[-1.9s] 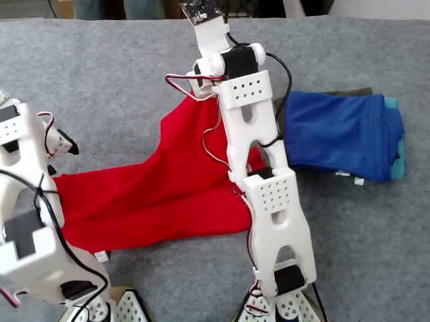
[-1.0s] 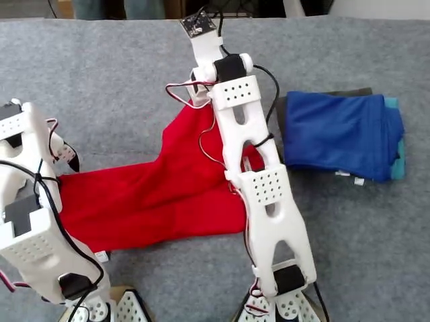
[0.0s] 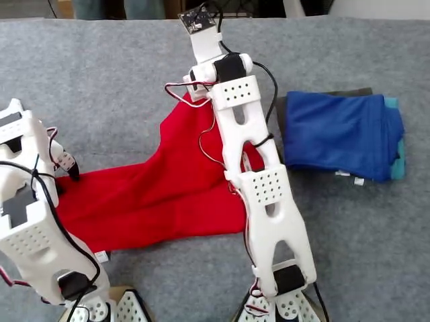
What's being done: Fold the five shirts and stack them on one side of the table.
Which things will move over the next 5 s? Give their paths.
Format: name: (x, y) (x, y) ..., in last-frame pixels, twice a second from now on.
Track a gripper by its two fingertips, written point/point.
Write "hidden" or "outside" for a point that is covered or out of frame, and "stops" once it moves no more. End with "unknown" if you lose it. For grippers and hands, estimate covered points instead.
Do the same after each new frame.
red T-shirt: (165, 189) (164, 187) (158, 176) (151, 156) (177, 142) (176, 152) (182, 141) (178, 135) (166, 133) (154, 130) (151, 133)
left gripper: (77, 180)/(61, 193) (65, 183)/(58, 188) (40, 155)/(35, 158) (15, 126)/(9, 128) outside outside outside outside outside (5, 80)/(1, 85) (17, 86)/(11, 89)
right gripper: (198, 99)/(204, 97) (198, 95)/(203, 93) (200, 70)/(206, 68) (222, 32)/(230, 30) (283, 16)/(297, 17) (337, 8)/(357, 11) (315, 5)/(334, 8) (285, 3)/(302, 5) (251, 3)/(264, 3) (217, 2)/(226, 1) (205, 13)/(213, 11)

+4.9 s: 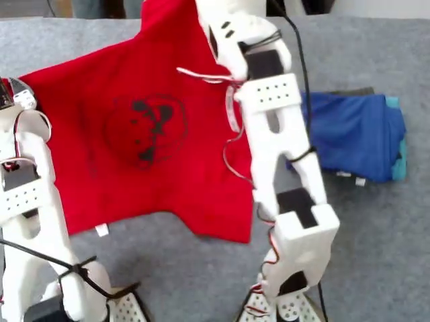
red T-shirt: (149, 128) (158, 154) (161, 166) (159, 171) (158, 174) stops
left gripper: (10, 78)/(5, 82) (42, 115)/(37, 117) (64, 171)/(59, 173) (66, 195)/(61, 197) (64, 212)/(58, 214) (66, 216)/(56, 219) (55, 216)/(34, 221) (68, 209)/(47, 217) (73, 207)/(52, 215) (71, 202)/(51, 210) (74, 182)/(54, 190)
right gripper: (203, 1)/(211, 0) (214, 59)/(220, 57) (222, 131)/(227, 129) (237, 164)/(242, 162) (245, 192)/(251, 190) (243, 207)/(255, 203) (237, 195)/(257, 188) (203, 196)/(218, 189) (187, 213)/(198, 208) (188, 204)/(195, 200) (206, 154)/(213, 150)

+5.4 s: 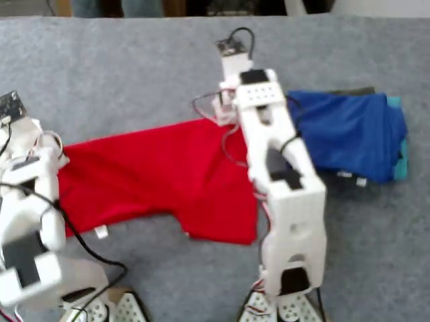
red T-shirt: (159, 176) (159, 175) (159, 175) (159, 175) (159, 175) (159, 175) (159, 175) (159, 175) (159, 175) (155, 172) (150, 169)
right gripper: (226, 127)/(234, 125) (232, 116)/(240, 115) (232, 125)/(241, 123) (235, 122)/(243, 120) (231, 149)/(240, 143) (226, 192)/(238, 181) (221, 238)/(234, 222) (218, 242)/(227, 230) (217, 232)/(221, 228) (213, 212)/(217, 207) (205, 184)/(209, 180)

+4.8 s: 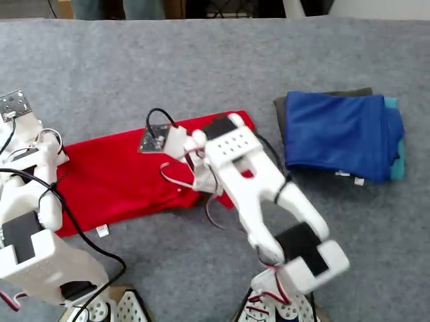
left gripper: (64, 165)/(54, 172) (64, 165)/(54, 172) (64, 165)/(54, 172) (64, 165)/(54, 172) (64, 165)/(54, 172) (64, 165)/(54, 172) (55, 164)/(44, 173) (45, 172)/(31, 183) (54, 192)/(39, 202) (64, 201)/(50, 207) (67, 201)/(61, 205)
right gripper: (207, 193)/(212, 188) (201, 171)/(206, 166) (194, 155)/(199, 150) (181, 164)/(188, 157) (183, 161)/(190, 153) (205, 148)/(211, 141) (218, 137)/(225, 132) (224, 129)/(232, 124) (230, 140)/(238, 135) stops

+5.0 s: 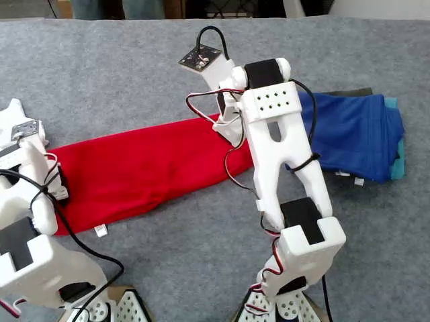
red T-shirt: (145, 168) (155, 166) (176, 160) (193, 155) (199, 152) (200, 153) (200, 154) (200, 154) (200, 153) (201, 151) (203, 150)
left gripper: (67, 201)/(61, 205) (82, 183)/(77, 186) (141, 150)/(135, 151) (206, 141)/(201, 140) (239, 142)/(231, 140) (251, 146)/(236, 142) (167, 100)/(149, 101) (116, 118)/(105, 122) (96, 127)/(88, 132) (96, 127)/(88, 132) (105, 126)/(98, 131)
right gripper: (231, 142)/(239, 136) (272, 121)/(282, 114) (327, 109)/(337, 104) (363, 106)/(374, 102) (372, 107)/(382, 104) (372, 107)/(382, 104) (313, 109)/(325, 103) (222, 147)/(236, 132) (196, 151)/(207, 139) (230, 121)/(237, 115) (246, 106)/(254, 101)

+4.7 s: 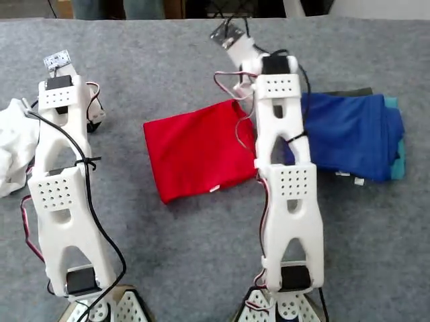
left gripper: (96, 127)/(89, 132) (112, 126)/(103, 130) (127, 124)/(118, 128) (142, 122)/(133, 126) (162, 141)/(153, 142) (163, 153)/(155, 153) (160, 150)/(152, 151) (152, 146)/(144, 148) (145, 143)/(137, 144) (144, 142)/(136, 143) (140, 141)/(132, 142)
right gripper: (246, 107)/(253, 102) (245, 105)/(254, 100) (245, 104)/(256, 97) (244, 103)/(258, 95) (252, 120)/(271, 114) (254, 164)/(272, 157) (259, 171)/(277, 164) (255, 175)/(276, 169) (239, 173)/(262, 168) (230, 169)/(251, 165) (229, 170)/(245, 165)

